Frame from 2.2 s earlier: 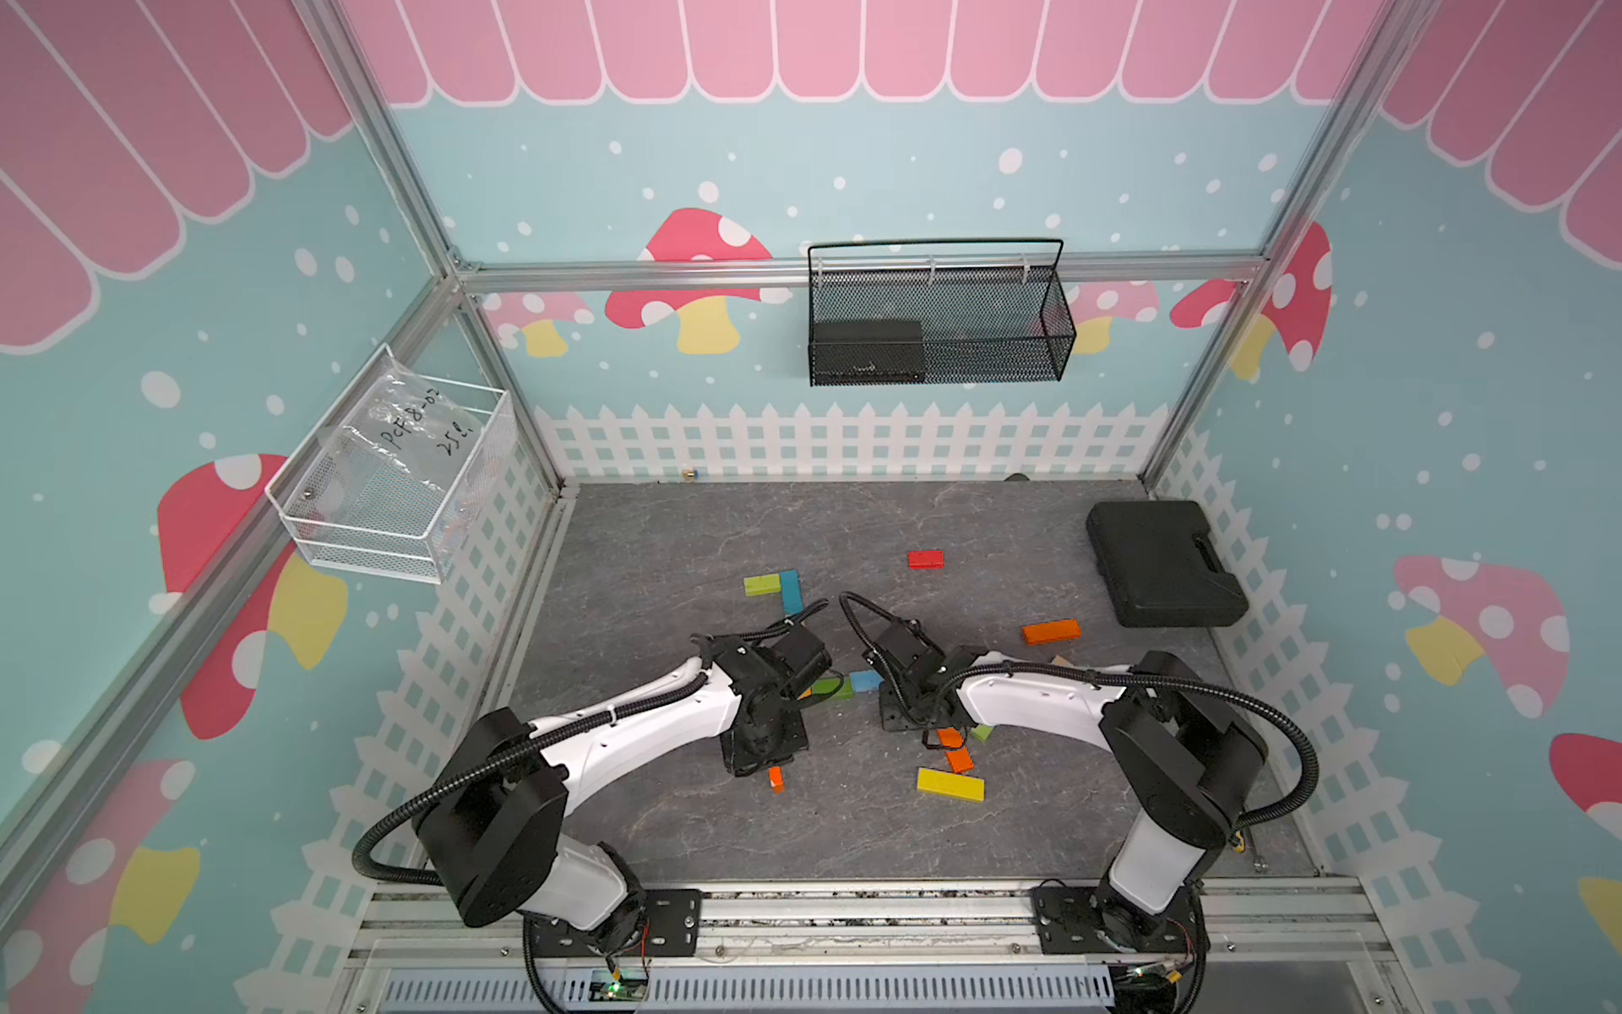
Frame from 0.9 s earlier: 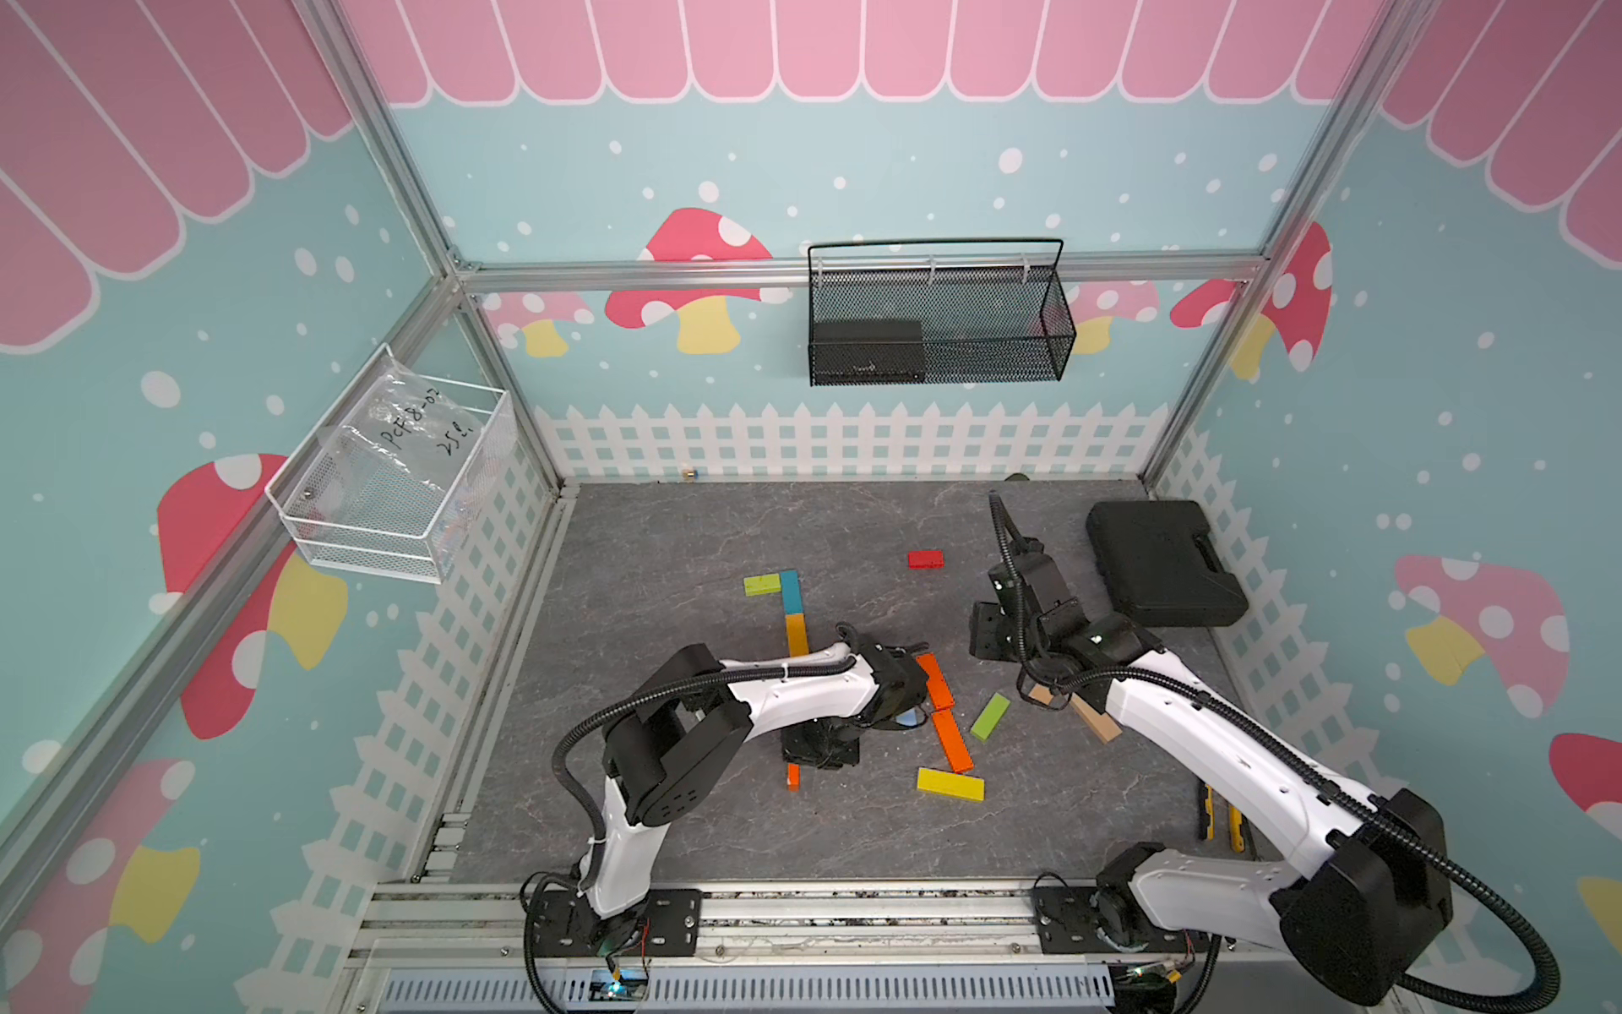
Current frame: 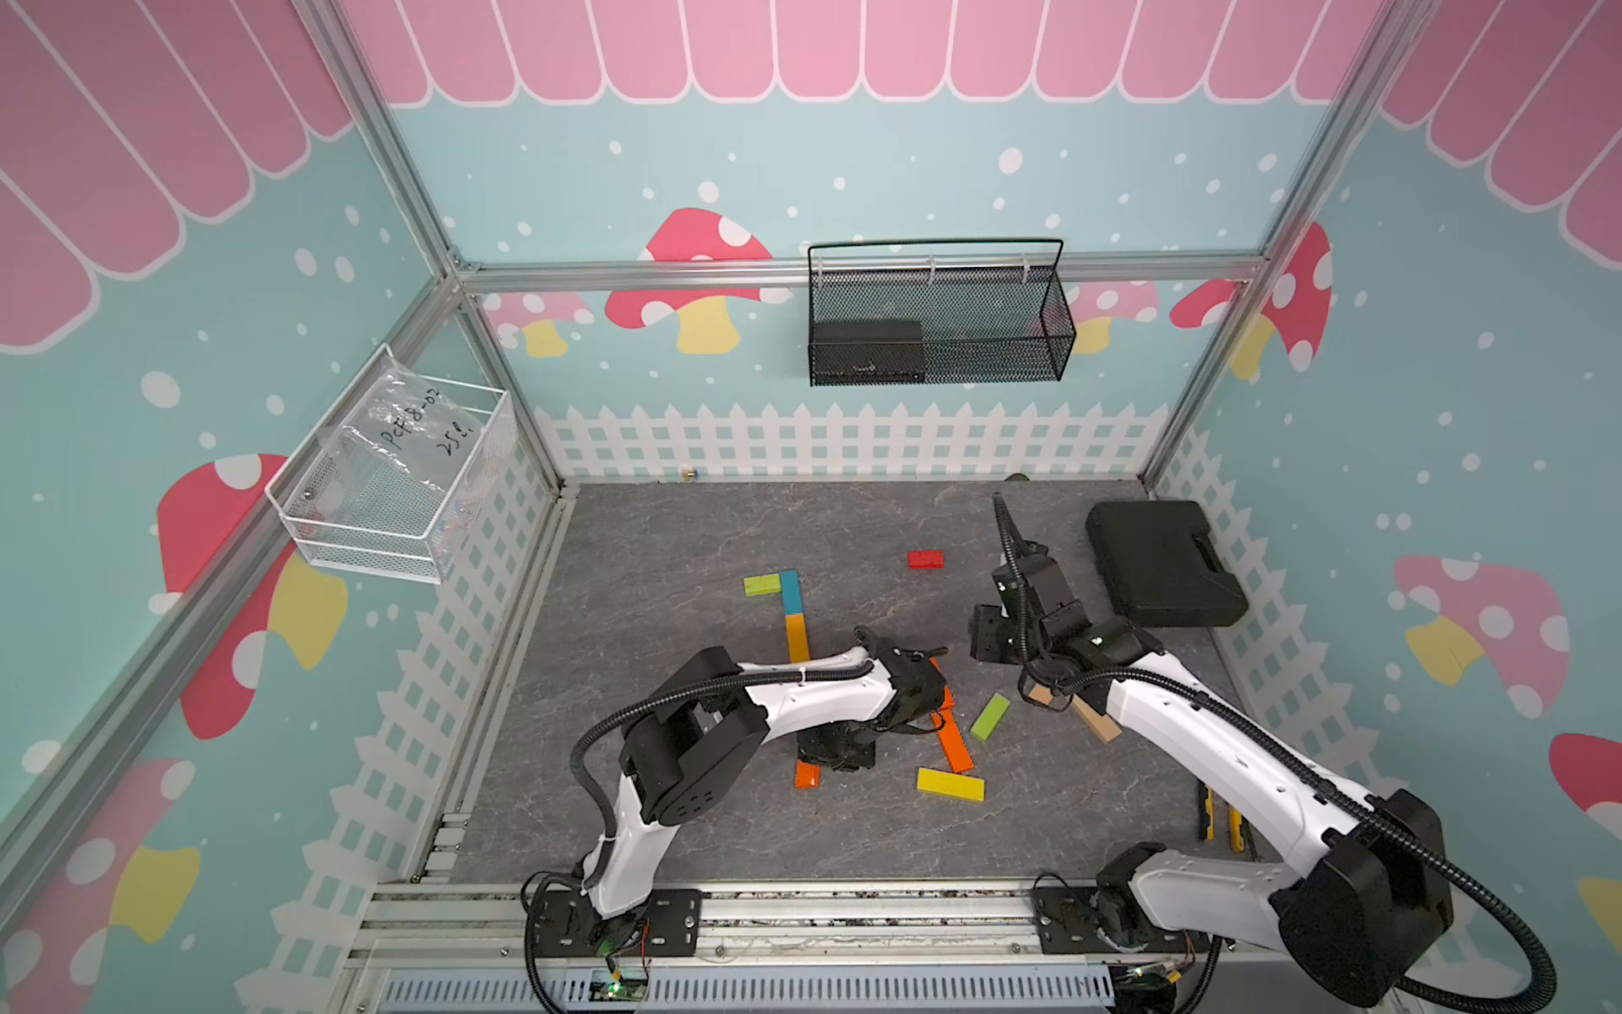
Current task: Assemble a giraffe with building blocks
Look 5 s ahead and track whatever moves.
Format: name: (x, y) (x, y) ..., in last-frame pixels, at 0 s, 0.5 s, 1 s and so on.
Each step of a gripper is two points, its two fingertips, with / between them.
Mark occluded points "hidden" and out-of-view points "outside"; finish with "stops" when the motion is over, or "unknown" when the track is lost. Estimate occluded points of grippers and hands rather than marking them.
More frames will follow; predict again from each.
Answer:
robot's left gripper: (801, 756)/(821, 760) (795, 747)/(832, 754) (787, 749)/(831, 754) (792, 754)/(824, 759) (805, 755)/(822, 758) (796, 750)/(812, 753) (790, 743)/(806, 747) (786, 738)/(802, 741) stops

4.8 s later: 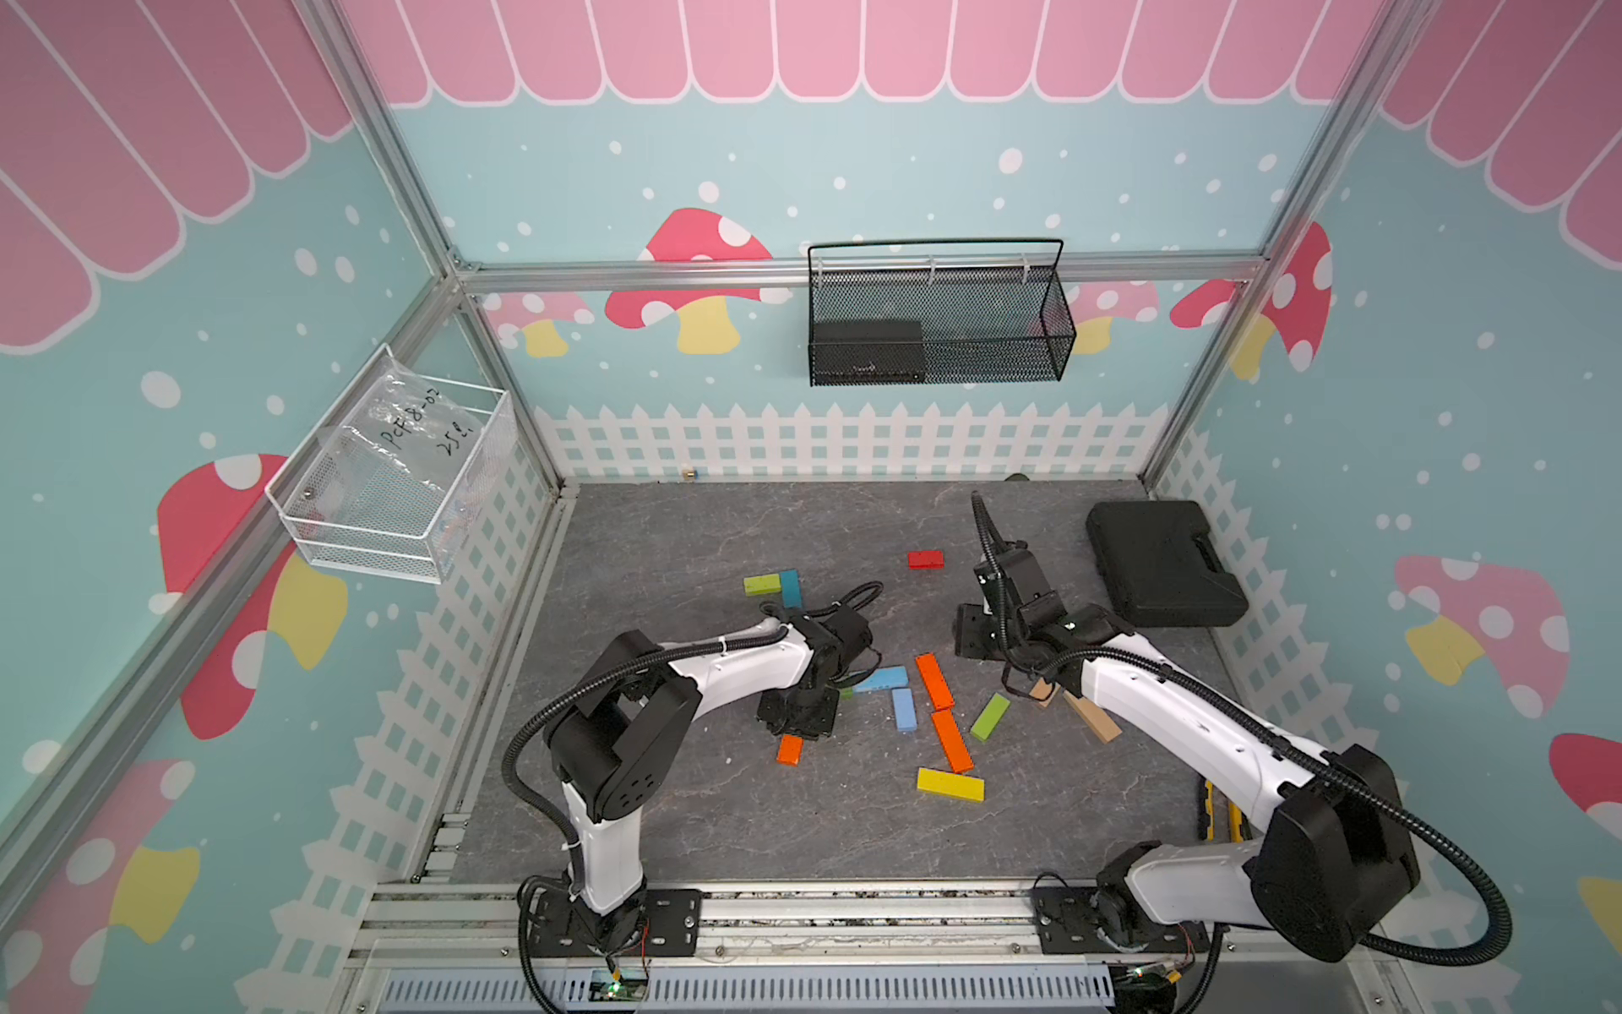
robot's left gripper: (787, 730)/(804, 734) (777, 719)/(814, 727) (771, 610)/(817, 614) (725, 629)/(771, 626) (755, 658)/(796, 654) (776, 656)/(816, 652) (785, 653)/(824, 650) (787, 652)/(826, 648) (787, 652)/(826, 648) (800, 659)/(839, 657) (810, 669)/(848, 667)
robot's right gripper: (955, 626)/(988, 629) (952, 626)/(991, 629) (948, 583)/(988, 583) (933, 605)/(969, 602) (931, 674)/(967, 667) (905, 564)/(950, 561) (906, 549)/(948, 548) (915, 560)/(946, 558) (926, 572)/(960, 571) (929, 560)/(980, 558) (918, 666)/(954, 657)

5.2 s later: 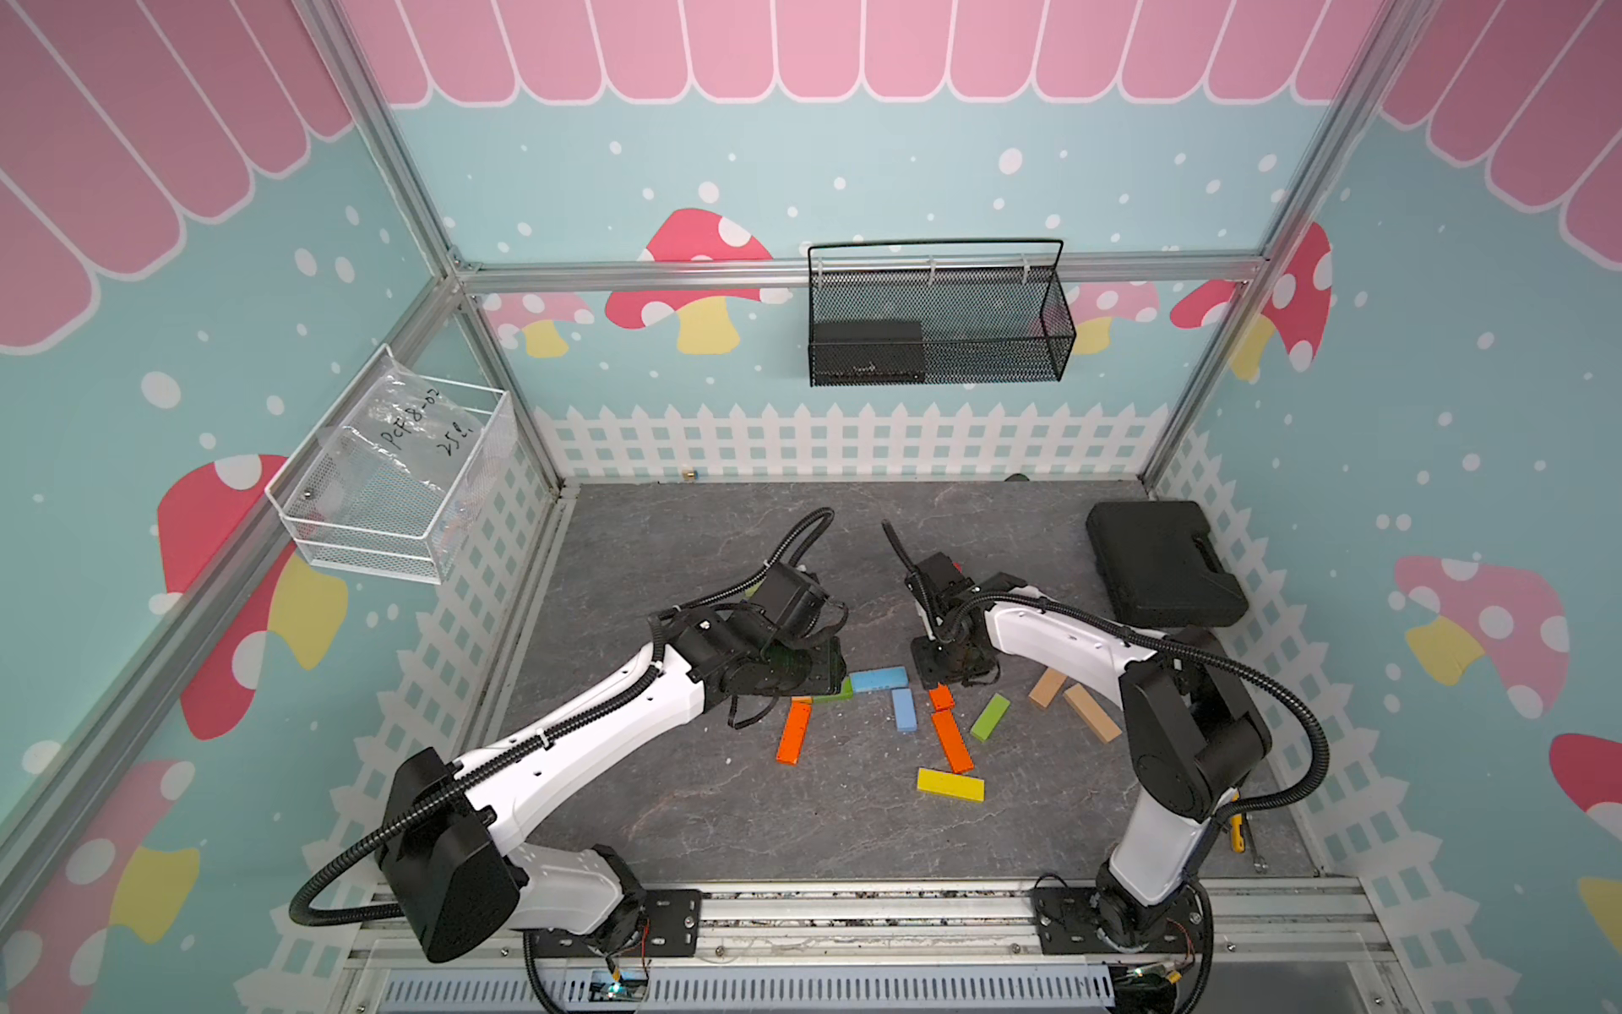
orange block: (933, 679) (935, 682) (955, 639) (974, 597) (977, 591) (977, 595) (973, 593) stops
robot's left gripper: (806, 672)/(845, 670) (813, 674)/(850, 672) (843, 673)/(876, 674) (885, 663)/(916, 665) (884, 656)/(916, 659) (878, 656)/(910, 659) stops
robot's right gripper: (924, 678)/(953, 671) (921, 687)/(948, 681) (932, 684)/(947, 680) (972, 595)/(988, 595) (967, 595)/(983, 595) (964, 600)/(989, 599) (964, 588)/(983, 588) (962, 594)/(989, 593) (967, 604)/(985, 603) (965, 597)/(981, 596) (962, 592)/(979, 591)

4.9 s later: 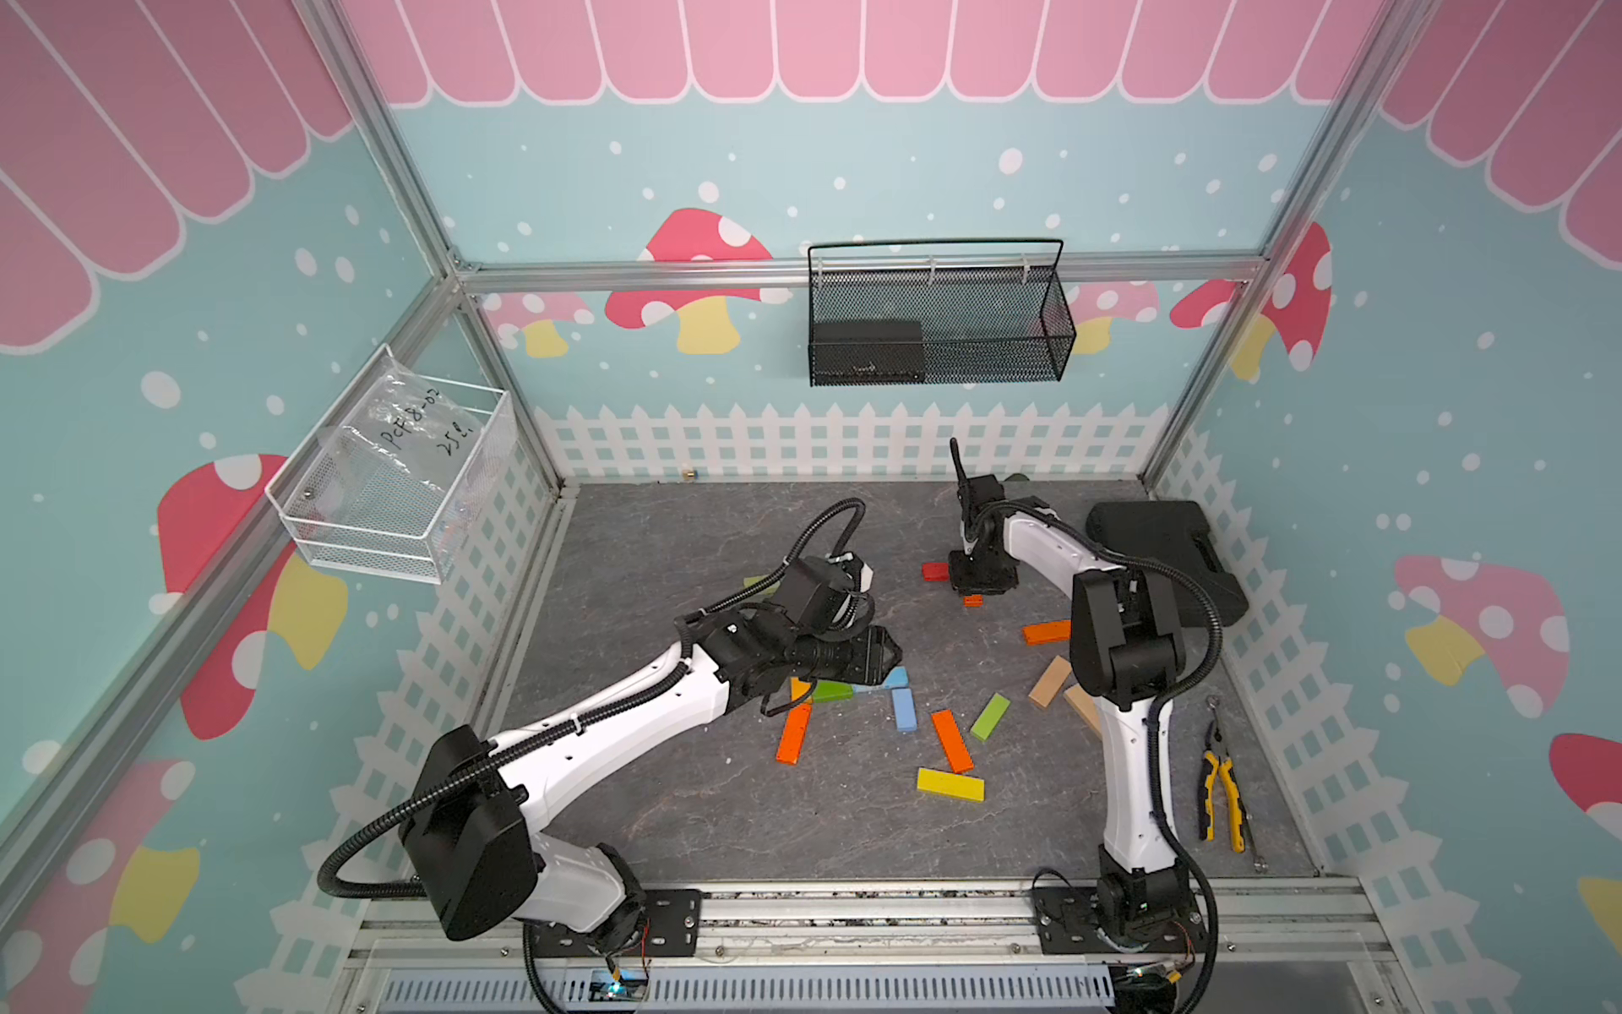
orange block: (950, 740) (950, 740) (950, 740) (950, 740) (950, 740) (951, 740) (953, 739) (960, 709) (979, 626) (985, 637) (986, 641)
robot's left gripper: (867, 652)/(900, 656) (867, 651)/(899, 655) (860, 644)/(894, 648) (852, 684)/(885, 689) stops
robot's right gripper: (963, 592)/(978, 591) (957, 592)/(984, 591) (979, 519)/(1013, 520) (954, 717)/(983, 710) (945, 748)/(974, 742) (939, 753)/(968, 747) (943, 758)/(971, 752) (949, 713)/(965, 710) (973, 636)/(989, 636) (980, 646)/(995, 645) (978, 649)/(993, 649)

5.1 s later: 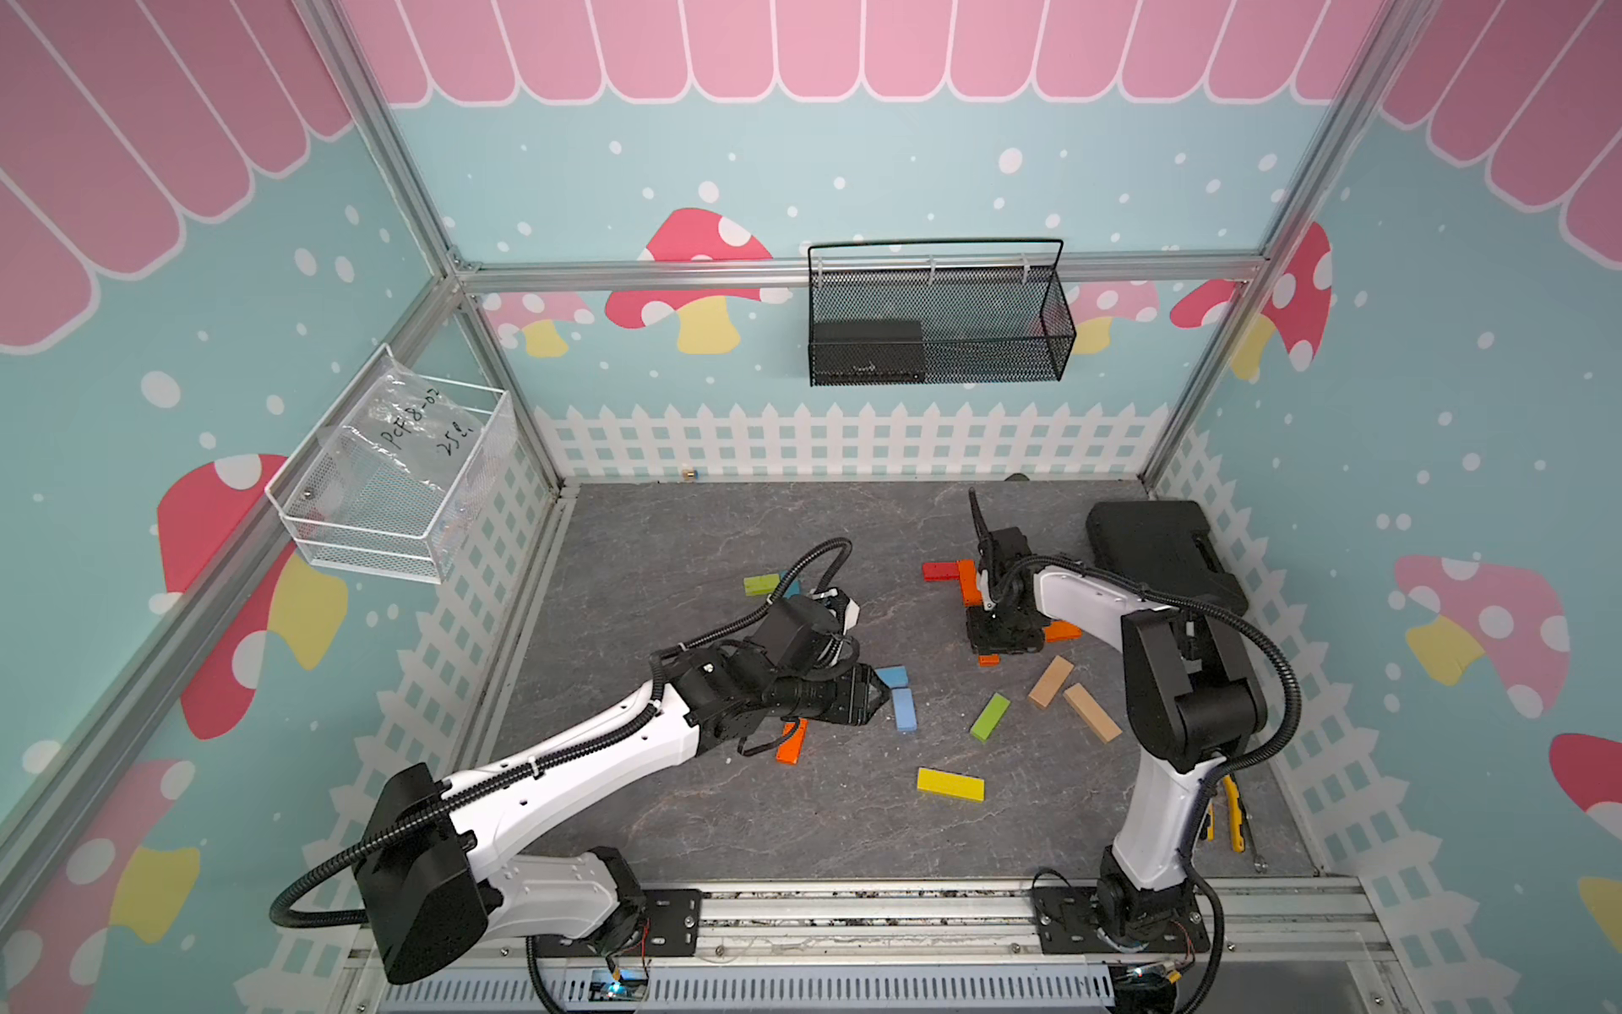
robot's right gripper: (978, 649)/(993, 649) (978, 643)/(992, 643) (977, 642)/(992, 643) (976, 640)/(990, 641) (975, 640)/(990, 641) (972, 637)/(988, 637) (966, 634)/(992, 634) (978, 588)/(1021, 589) (999, 671)/(1039, 673) (976, 727)/(1014, 729) (970, 720)/(1006, 726)

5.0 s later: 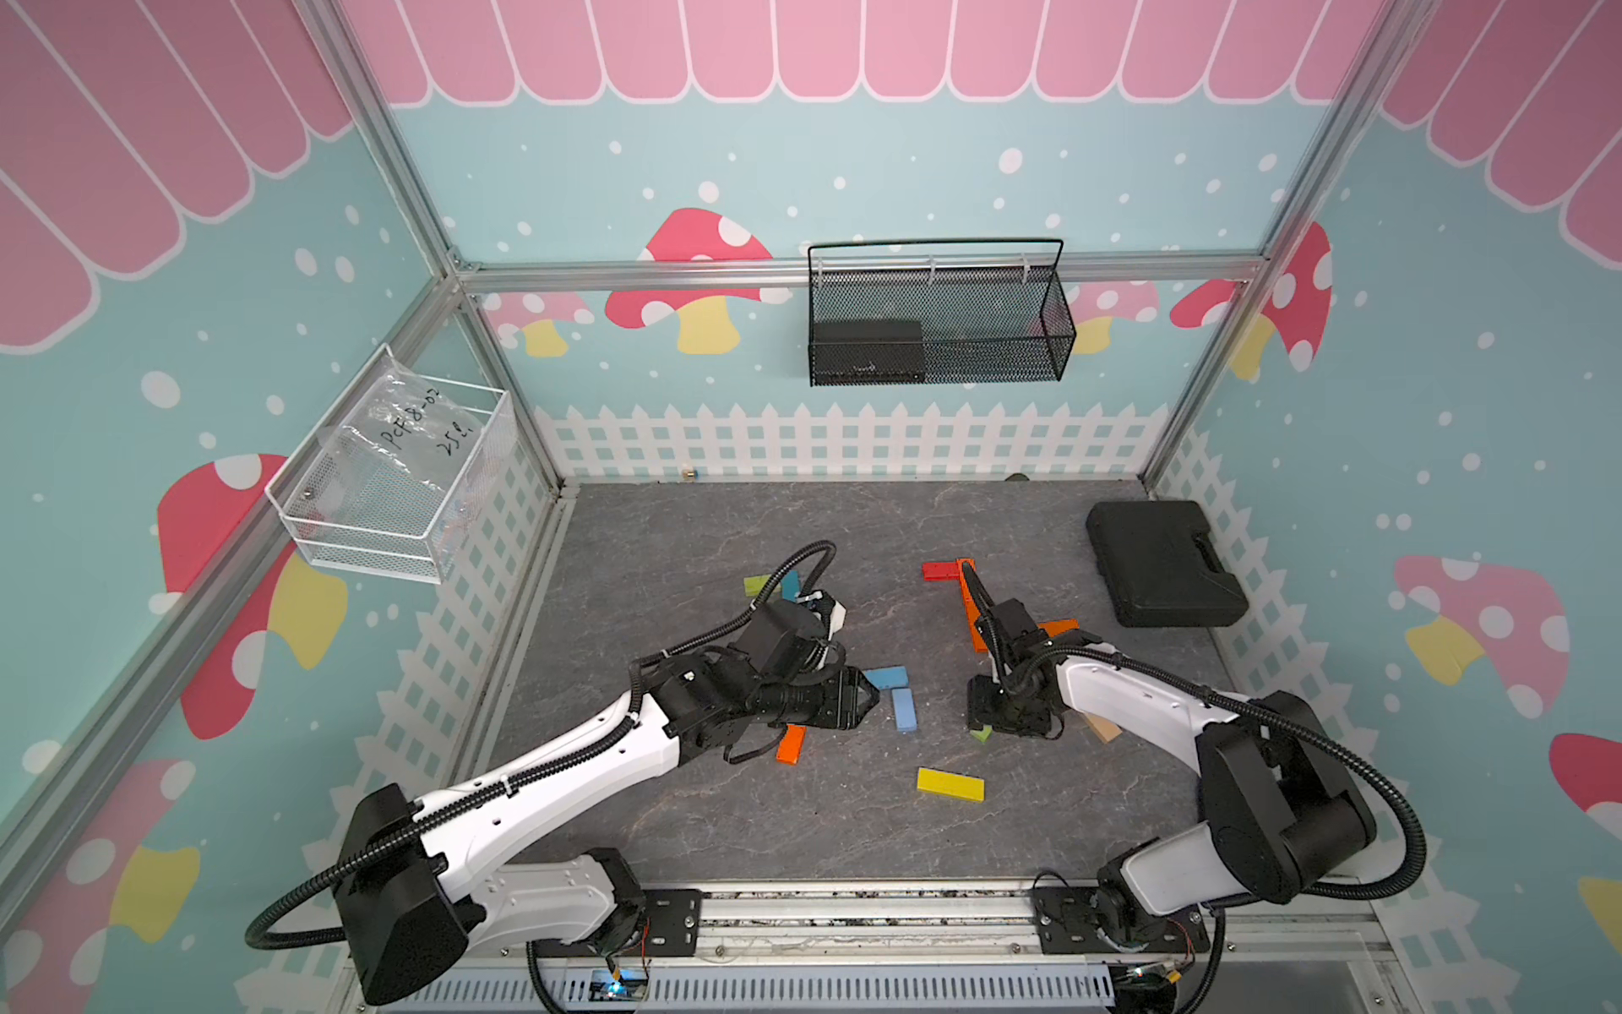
light green block: (988, 717) (998, 720) (1022, 727) (1004, 698) (999, 682) (993, 674) (991, 674) (991, 674) (991, 674) hidden (991, 674)
robot's right gripper: (969, 720)/(1006, 726) (985, 721)/(1004, 724) (1016, 731)/(1032, 734) (992, 707)/(1006, 707) (989, 683)/(1004, 682) (982, 679)/(999, 677) (982, 676)/(1002, 674) (976, 676)/(1009, 674) (992, 611)/(1027, 611) (983, 689)/(1014, 687) (981, 690)/(1005, 688)

